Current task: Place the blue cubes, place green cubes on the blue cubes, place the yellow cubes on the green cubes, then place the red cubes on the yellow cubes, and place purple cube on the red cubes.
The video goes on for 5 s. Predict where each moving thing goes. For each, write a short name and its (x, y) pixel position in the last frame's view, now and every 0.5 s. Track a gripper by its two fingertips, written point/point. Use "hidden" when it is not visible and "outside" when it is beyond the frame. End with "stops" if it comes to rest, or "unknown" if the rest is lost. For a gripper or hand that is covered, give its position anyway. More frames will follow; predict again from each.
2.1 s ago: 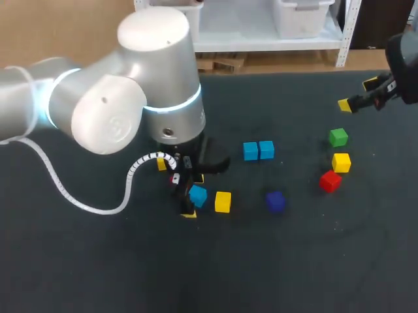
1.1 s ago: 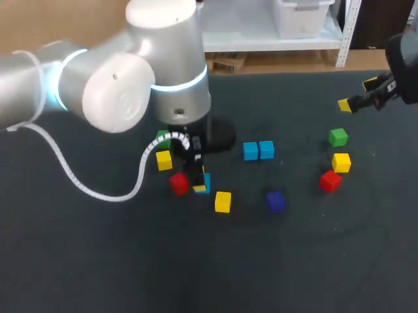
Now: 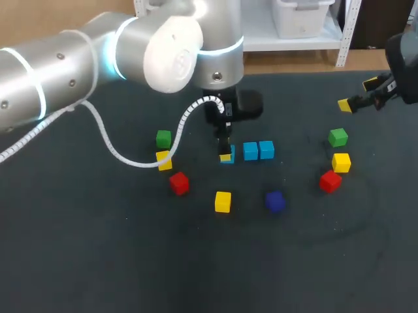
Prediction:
robot's left gripper: (225, 149)/(226, 158) (229, 148)/(230, 157) (231, 150)/(233, 159) (232, 150)/(234, 158) (231, 144)/(235, 161) (231, 142)/(236, 162) (231, 146)/(234, 158) (226, 139)/(232, 162) (229, 144)/(231, 157) (231, 148)/(233, 156) (234, 149)/(235, 158)

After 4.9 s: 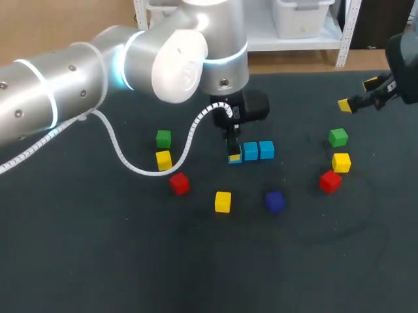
robot's left gripper: (234, 149)/(235, 157) (233, 147)/(235, 160) (232, 138)/(237, 164) (217, 127)/(228, 152) (194, 130)/(209, 156) (162, 127)/(177, 155) (156, 119)/(156, 149) (158, 118)/(157, 144) (162, 118)/(161, 144) (161, 123)/(160, 149) (163, 129)/(163, 139)

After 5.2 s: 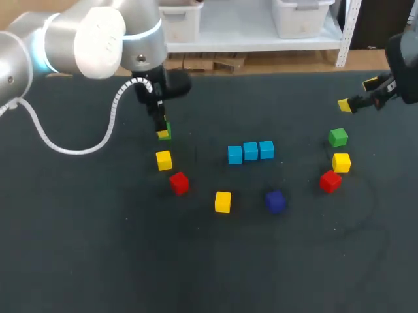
green cube: (164, 131) (188, 114) (208, 124) (227, 134) (236, 140) (241, 143) stops
robot's left gripper: (163, 126)/(163, 134) (185, 107)/(188, 116) (206, 120)/(209, 129) (224, 128)/(226, 138) (236, 135)/(238, 145) stops

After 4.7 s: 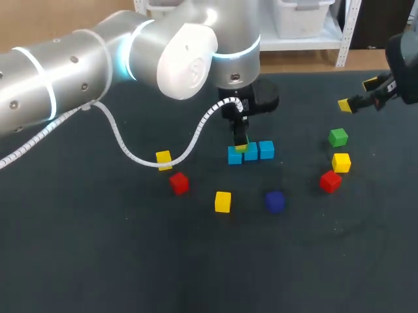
robot's left gripper: (239, 137)/(240, 146) (238, 136)/(239, 146) (238, 137)/(240, 148) (236, 126)/(241, 153) (222, 103)/(233, 129) (188, 67)/(207, 92) (124, 51)/(156, 71) (72, 72)/(110, 83) (58, 85)/(95, 91) (63, 87)/(99, 93) (63, 87)/(99, 93)

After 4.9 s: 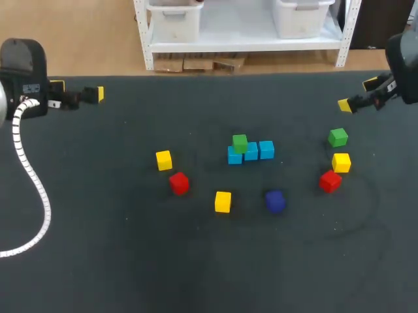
green cube: (338, 138) (338, 138) (338, 138) (338, 138) (337, 132) (336, 126) (329, 121) (303, 121) (282, 126) (269, 137) (265, 144)
robot's right gripper: (342, 106)/(365, 88) (345, 116)/(361, 92) (341, 124)/(343, 94) (347, 140)/(335, 114) (347, 144)/(336, 118) (339, 137)/(334, 125) (335, 124)/(333, 115) (308, 119)/(306, 110) (284, 132)/(282, 123) (275, 142)/(272, 133) (269, 149)/(267, 140)

